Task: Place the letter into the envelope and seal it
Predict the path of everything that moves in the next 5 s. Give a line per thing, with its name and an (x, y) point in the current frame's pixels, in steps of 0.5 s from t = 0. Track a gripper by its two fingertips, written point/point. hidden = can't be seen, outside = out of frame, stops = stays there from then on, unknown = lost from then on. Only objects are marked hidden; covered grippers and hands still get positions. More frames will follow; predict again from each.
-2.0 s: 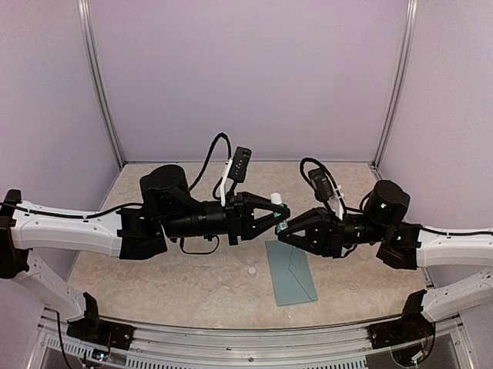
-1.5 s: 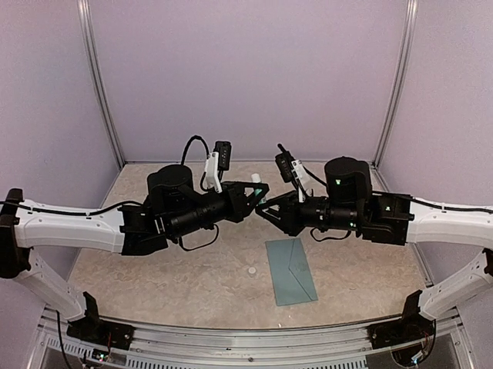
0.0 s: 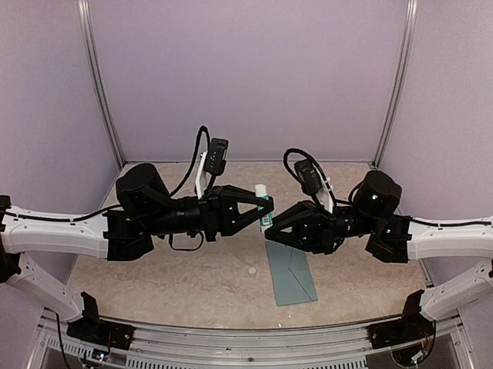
green and white glue stick: (264, 209) (259, 195) (258, 200) (263, 206) (263, 205) (264, 207) (262, 200) (250, 191) (254, 194) (250, 200) (251, 205)
robot's left gripper: (272, 201)/(272, 204) (259, 181)/(263, 182) (264, 195)/(269, 196) (269, 198)/(271, 200) (271, 198)/(272, 200) (272, 199)/(272, 202) (267, 193)/(270, 195) (252, 188)/(258, 189) (258, 188)/(262, 189) (256, 191)/(256, 194) (260, 197)/(258, 200)
robot's right gripper: (266, 233)/(263, 230) (253, 203)/(256, 202) (256, 216)/(268, 209) (273, 227)/(265, 213) (270, 225)/(264, 218) (266, 228)/(263, 225) (261, 217)/(260, 215) (250, 206)/(254, 204) (263, 210)/(271, 198) (267, 229)/(255, 213) (260, 232)/(249, 222)

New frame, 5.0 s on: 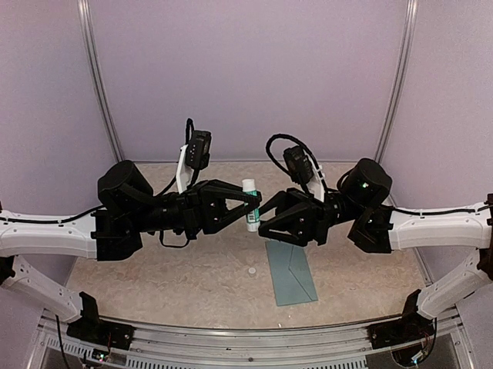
green and white glue stick: (251, 205) (252, 203) (250, 194) (241, 183) (242, 188) (248, 191) (248, 195) (250, 197) (250, 194) (249, 193) (238, 194)
robot's left gripper: (259, 197)/(258, 200) (259, 196)/(257, 199) (257, 189)/(259, 192) (242, 173)/(247, 174) (242, 184)/(247, 184) (250, 179)/(252, 180) (255, 187)/(255, 189) (257, 189)/(257, 192) (258, 188)/(258, 193) (261, 194)/(261, 197) (239, 192)/(242, 194)
robot's right gripper: (260, 231)/(249, 222) (252, 230)/(248, 227) (252, 216)/(251, 213) (242, 195)/(245, 192) (240, 203)/(248, 198) (263, 209)/(261, 195) (259, 220)/(250, 212) (254, 222)/(250, 219) (252, 216)/(249, 213) (252, 216)/(249, 212) (255, 216)/(262, 204)

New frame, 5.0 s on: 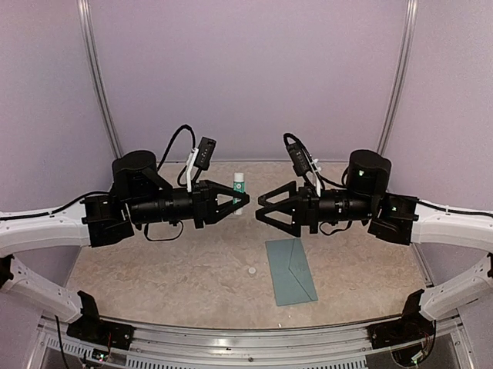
green and white glue stick: (239, 194) (223, 193) (208, 192) (206, 194) (208, 196) (225, 218) (236, 231) (238, 236) (240, 240) (239, 245) (236, 251)
small white glue cap: (252, 271) hidden hidden hidden hidden (262, 221) (259, 221) (256, 224) (253, 228) (250, 232) (245, 240)
robot's left gripper: (245, 195)/(247, 197) (211, 189)/(215, 191) (209, 195)/(212, 197) (209, 196)/(212, 198) (209, 197)/(213, 200) (231, 223)/(233, 227) (239, 236)/(241, 241) (242, 241)/(244, 246) (243, 243)/(245, 248) (244, 247)/(246, 252) (241, 251)/(243, 256)
robot's right gripper: (257, 214)/(259, 201) (251, 259)/(269, 249) (242, 269)/(256, 260) (245, 273)/(253, 267) (249, 271)/(254, 269) (264, 219)/(267, 218) (258, 217)/(260, 216) (256, 222)/(257, 220) (254, 225)/(256, 224) (251, 229)/(253, 228) (244, 238)/(245, 236)

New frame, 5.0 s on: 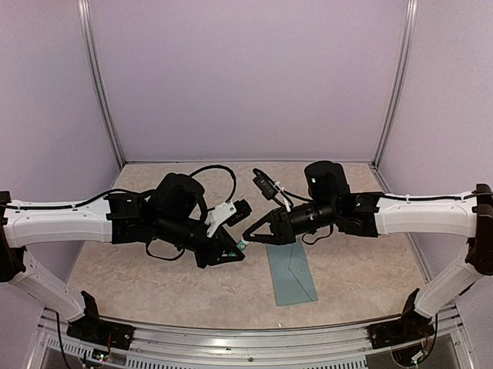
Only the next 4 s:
green and white glue stick: (236, 251) (230, 260) (228, 255) (238, 237) (245, 245) (252, 253) (258, 259) stops
small white glue cap: (245, 240) (240, 251) (235, 245) (243, 223) hidden hidden hidden hidden (262, 249)
robot's left gripper: (241, 251)/(243, 256) (235, 260)/(237, 265) (232, 258)/(234, 262) (239, 241)/(243, 244) (255, 246)/(260, 248) (254, 259)/(260, 260) (249, 253)/(267, 258) (181, 192)/(201, 190) (88, 202)/(111, 191)
robot's right gripper: (244, 238)/(245, 236) (238, 250)/(239, 249) (231, 251)/(235, 248) (275, 202)/(292, 196) (289, 219)/(309, 215) (291, 221)/(311, 218) (291, 221)/(311, 218) (315, 196)/(338, 198) (377, 190)/(400, 194)

